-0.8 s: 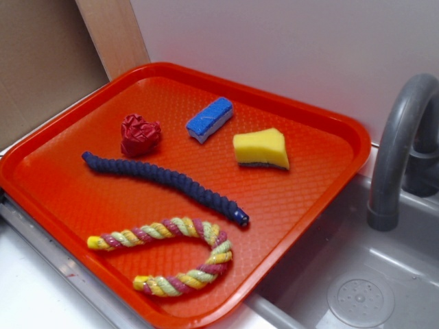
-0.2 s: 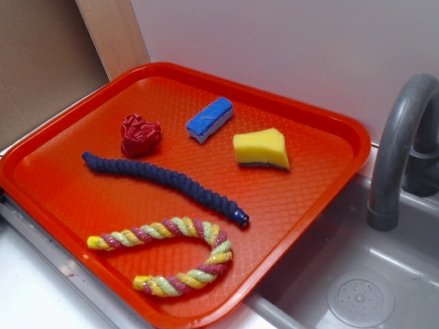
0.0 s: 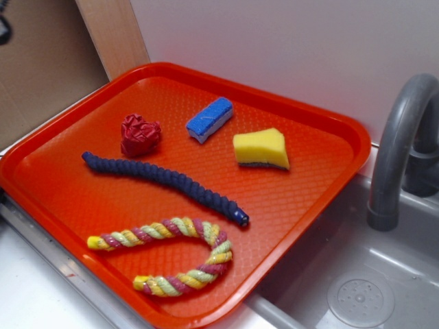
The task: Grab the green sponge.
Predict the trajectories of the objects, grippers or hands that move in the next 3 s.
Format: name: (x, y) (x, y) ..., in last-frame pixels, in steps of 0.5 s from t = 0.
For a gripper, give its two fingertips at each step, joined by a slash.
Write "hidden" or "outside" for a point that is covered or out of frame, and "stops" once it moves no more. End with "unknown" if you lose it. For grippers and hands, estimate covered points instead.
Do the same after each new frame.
yellow sponge with dark green scrub pad: (261, 149) (261, 149) (261, 149) (261, 149) (262, 149) (225, 149) (140, 98)
robot's right gripper: outside/(0, 30) (111, 45)/(125, 69) (208, 79)/(219, 108) (243, 131)/(250, 164) (269, 140)/(278, 169) (236, 144)/(245, 166) (138, 89)/(157, 106)

